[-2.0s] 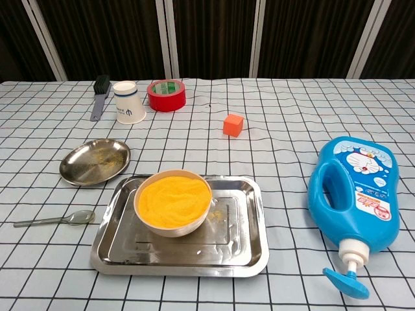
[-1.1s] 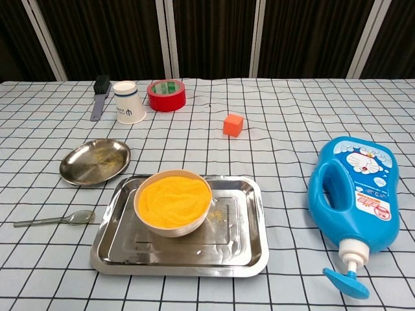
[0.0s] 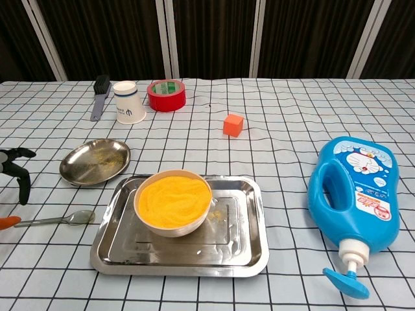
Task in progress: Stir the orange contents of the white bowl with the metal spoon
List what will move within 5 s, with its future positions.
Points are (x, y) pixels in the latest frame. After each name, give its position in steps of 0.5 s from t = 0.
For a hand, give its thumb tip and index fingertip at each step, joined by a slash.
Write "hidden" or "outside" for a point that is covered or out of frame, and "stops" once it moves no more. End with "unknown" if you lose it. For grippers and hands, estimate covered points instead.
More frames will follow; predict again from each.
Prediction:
clear gray spoon: (57, 220) (57, 220) (57, 220) (57, 220) (57, 220) (57, 215) (55, 188) (59, 162) (77, 147) (86, 139) (121, 150)
five-fingered robot hand: (19, 220)/(23, 203) (23, 226)/(27, 213) (29, 227)/(33, 217) (33, 226)/(36, 218) (35, 227)/(39, 219) (36, 220)/(39, 212) (35, 192)/(37, 184) (45, 156)/(49, 150) (63, 139)/(66, 133) (68, 129)/(72, 123) (100, 140)/(102, 135)

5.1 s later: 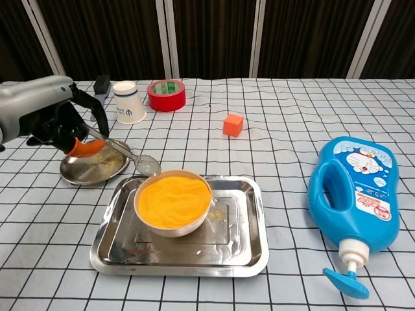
clear gray spoon: (125, 152) (141, 184) (141, 188) (141, 207) stops
five-fingered robot hand: (104, 142)/(106, 136) (121, 167)/(123, 168) (116, 170)/(118, 165) (94, 183)/(97, 152) (51, 160)/(56, 127) outside (8, 171)/(46, 144) (98, 169)/(126, 177) (128, 209)/(145, 229) (118, 215)/(130, 235) (110, 216)/(121, 236)

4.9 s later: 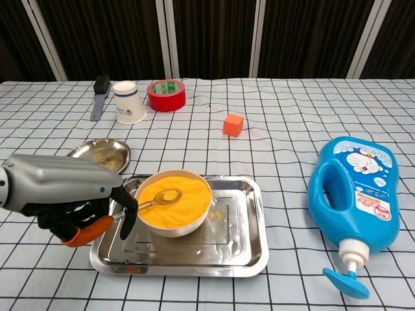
clear gray spoon: (143, 206) (142, 197) (143, 190) stops
five-fingered robot hand: (113, 218)/(123, 238) (95, 203)/(104, 222) (87, 188)/(97, 205) (77, 191)/(90, 192) (23, 174)/(48, 137) (70, 158)/(76, 141) (108, 172)/(114, 159) (121, 182)/(128, 170) (124, 187)/(131, 176) (126, 189)/(131, 180) (127, 190)/(130, 182)

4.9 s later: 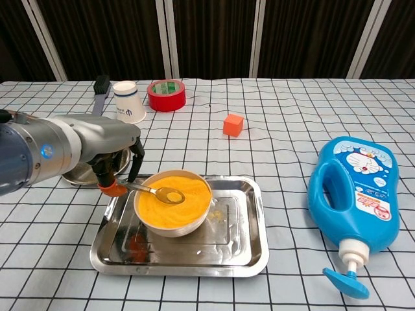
clear gray spoon: (145, 189) (145, 192) (143, 178) (139, 157) (163, 151) (168, 148) (171, 163) (182, 168) (169, 158) (165, 158) (178, 167)
five-fingered robot hand: (126, 190)/(130, 181) (128, 189)/(131, 182) (125, 172)/(128, 168) (123, 143)/(130, 139) (156, 134)/(163, 133) (163, 132)/(170, 131) (166, 148)/(174, 146) (177, 148)/(185, 146) (164, 140)/(172, 138) (159, 143)/(168, 141) (172, 149)/(180, 147)

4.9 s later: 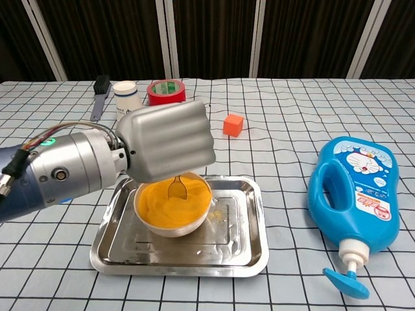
clear gray spoon: (176, 167) (182, 165) (180, 163) (180, 174) (170, 168) (169, 162) (181, 167) (183, 174) (167, 166) (159, 156) (160, 157)
five-fingered robot hand: (171, 151)/(179, 149) (176, 143)/(185, 141) (174, 140)/(182, 138) (175, 151)/(183, 148) (164, 149)/(172, 146) (162, 142)/(170, 140) (173, 145)/(182, 142) (175, 152)/(183, 150) (159, 145)/(168, 142) (151, 135)/(159, 133) (152, 138)/(160, 135)

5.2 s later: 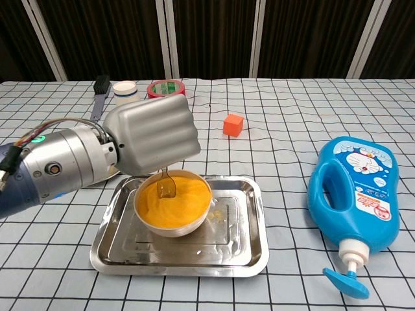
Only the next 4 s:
clear gray spoon: (164, 164) (176, 170) (160, 163) (161, 154) (166, 156) (167, 161) (148, 137) (83, 129) (67, 154)
five-fingered robot hand: (157, 146)/(165, 144) (167, 147)/(176, 144) (150, 140)/(159, 137) (155, 138)/(163, 136) (161, 144)/(169, 141) (161, 148)/(169, 146) (137, 118)/(145, 115) (67, 122)/(70, 117) (53, 153)/(53, 146)

